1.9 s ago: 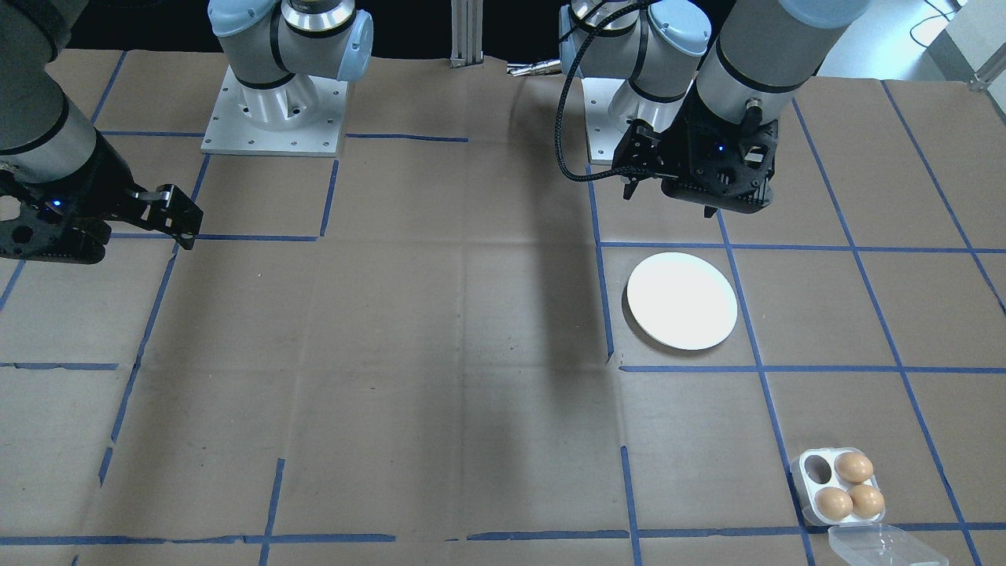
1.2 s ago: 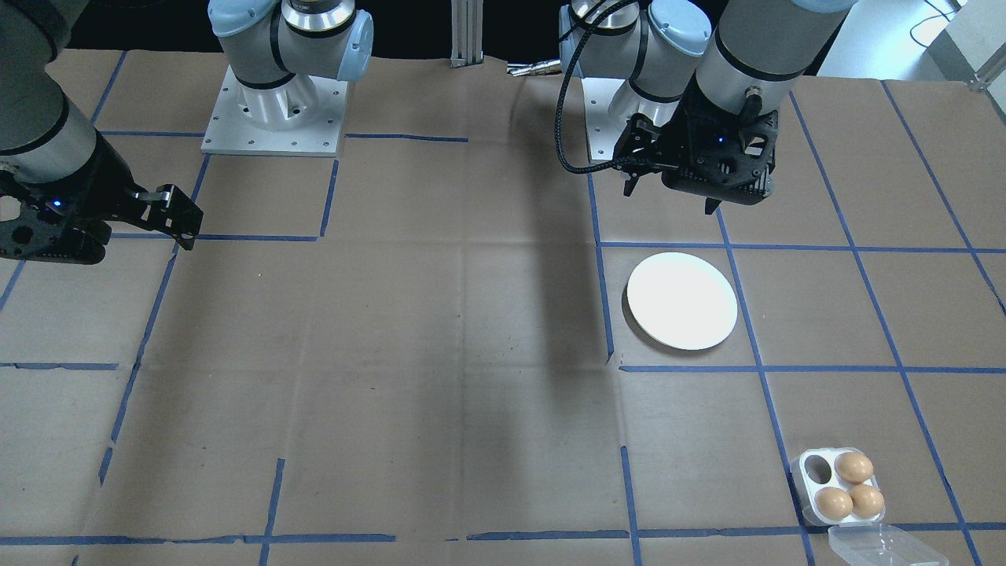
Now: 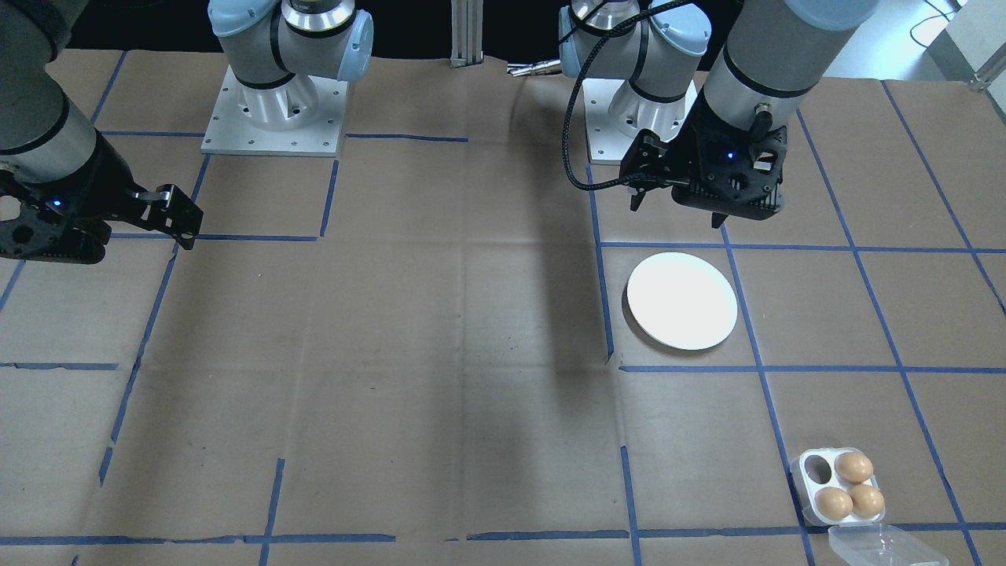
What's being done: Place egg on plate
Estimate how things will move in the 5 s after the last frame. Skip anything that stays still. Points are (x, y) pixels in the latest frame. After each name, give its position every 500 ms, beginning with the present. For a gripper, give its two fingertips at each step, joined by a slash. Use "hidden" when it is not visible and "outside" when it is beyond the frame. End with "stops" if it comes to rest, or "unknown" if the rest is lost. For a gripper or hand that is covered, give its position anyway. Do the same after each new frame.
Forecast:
robot's left gripper: (726, 225)/(651, 210) (806, 256)/(735, 248) (862, 352)/(796, 348) (904, 408)/(841, 407) (907, 447)/(847, 446) (887, 460)/(836, 458) (889, 465)/(840, 465) (889, 470)/(840, 470) (881, 471)/(837, 471) (871, 471)/(841, 471) (863, 471)/(848, 471)

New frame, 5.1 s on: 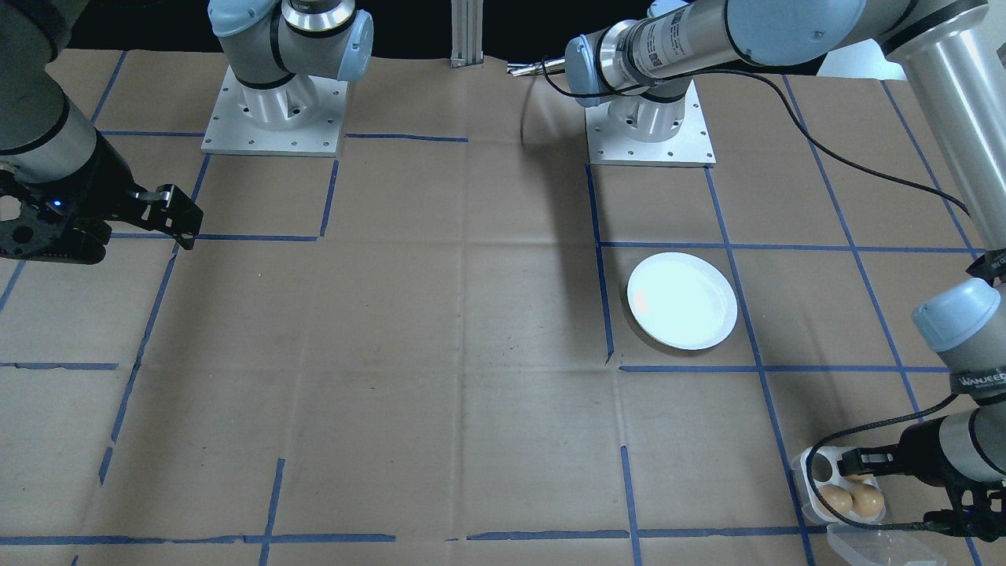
brown egg: (855, 467) hidden hidden hidden hidden hidden (682, 327) (679, 329) stops
robot's left gripper: (862, 471)/(848, 471) (872, 461)/(858, 461) (873, 434)/(860, 434) (802, 382)/(789, 384) (732, 316)/(720, 318) (716, 302)/(688, 308) (720, 300)/(682, 309) (779, 345)/(737, 354) (849, 408)/(799, 412) (869, 437)/(811, 429) (880, 470)/(823, 433)

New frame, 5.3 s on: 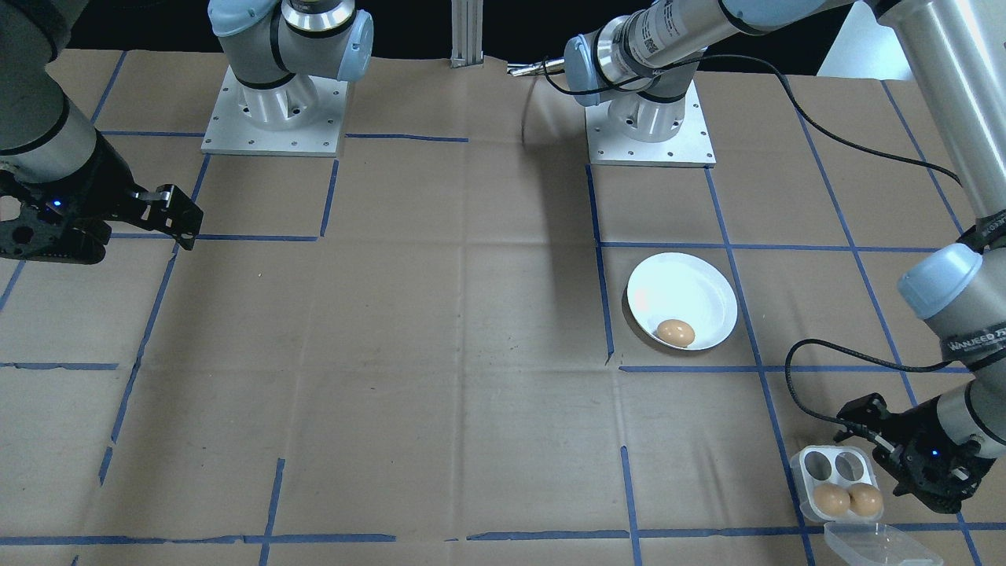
brown egg: (865, 498) (865, 498) (865, 498) (865, 498) (865, 498) (865, 498) (865, 497) (867, 486) (868, 463) (793, 389) (735, 335)
robot's left gripper: (892, 487)/(838, 440) (912, 514)/(861, 460) (896, 522)/(850, 466) (885, 523)/(843, 467) (880, 523)/(841, 471) (866, 511)/(845, 483) (863, 504)/(853, 491) (876, 501)/(865, 488) (875, 473)/(864, 460) (807, 397)/(796, 386) (730, 336)/(713, 322)

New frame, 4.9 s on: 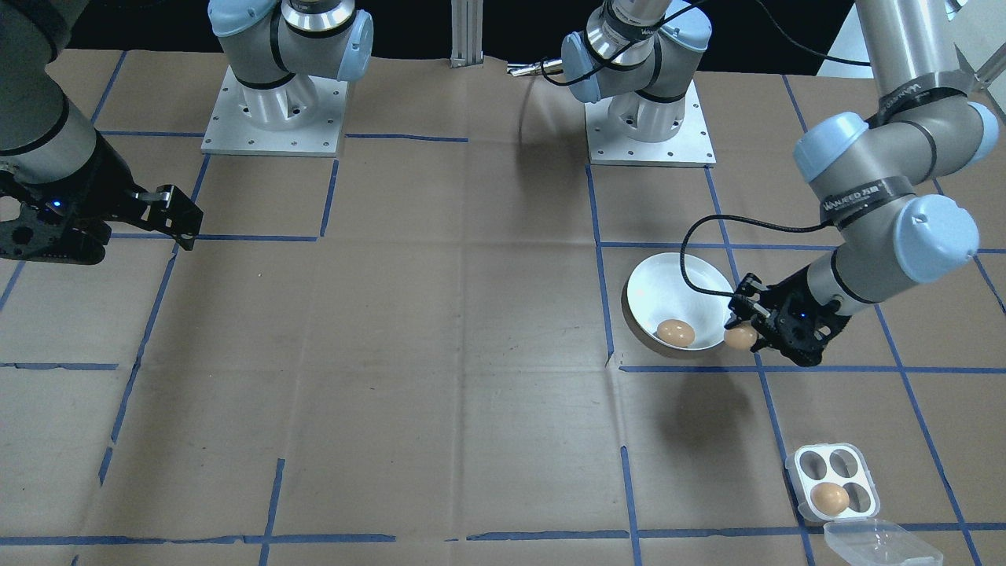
brown egg: (740, 336) (722, 333) (707, 330) stops
robot's left gripper: (750, 346)/(737, 335) (729, 336)/(687, 305) (735, 333)/(688, 302) (794, 359)/(740, 329) (852, 423)/(791, 414) (870, 474)/(815, 484) (860, 481)/(810, 494) (853, 482)/(810, 494) (855, 488)/(812, 500) (854, 491)/(811, 503) (845, 494)/(816, 502)

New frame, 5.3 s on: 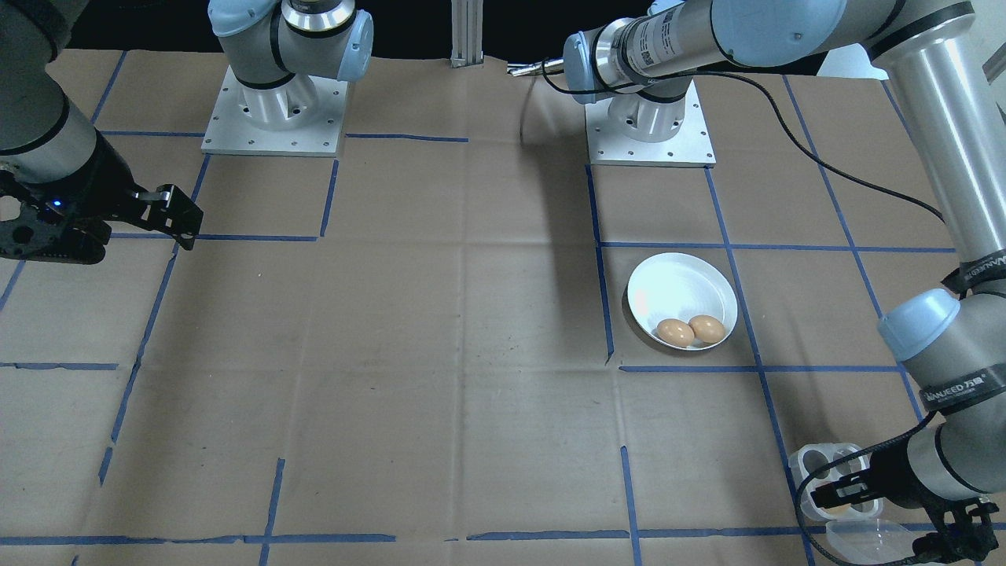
brown egg: (832, 498) (837, 484) (842, 469) (778, 390) (718, 320) (699, 315) (680, 310) (665, 307) stops
robot's left gripper: (837, 496)/(821, 500) (834, 495)/(827, 497) (843, 471)/(836, 473) (792, 396)/(784, 398) (729, 307)/(717, 311) (703, 296)/(685, 302) (713, 289)/(672, 305) (720, 286)/(678, 303) (760, 277)/(712, 295) (754, 266)/(689, 273) (737, 246)/(662, 235)

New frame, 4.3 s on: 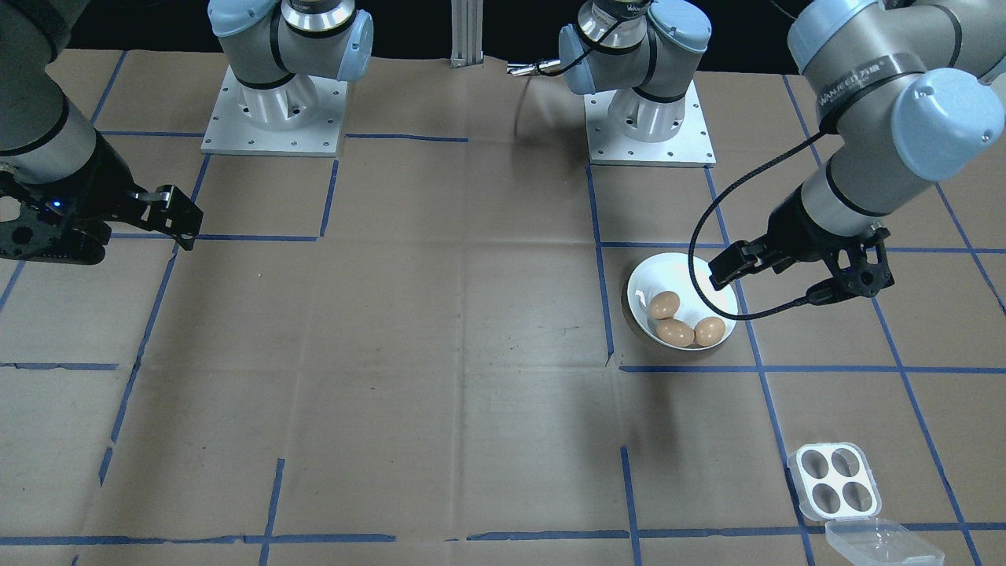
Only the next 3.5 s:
robot's left gripper: (771, 270)/(716, 286) (738, 254)/(666, 248) (736, 238)/(661, 226) (734, 218)/(659, 206) (732, 213)/(658, 201) (729, 208)/(653, 198) stops

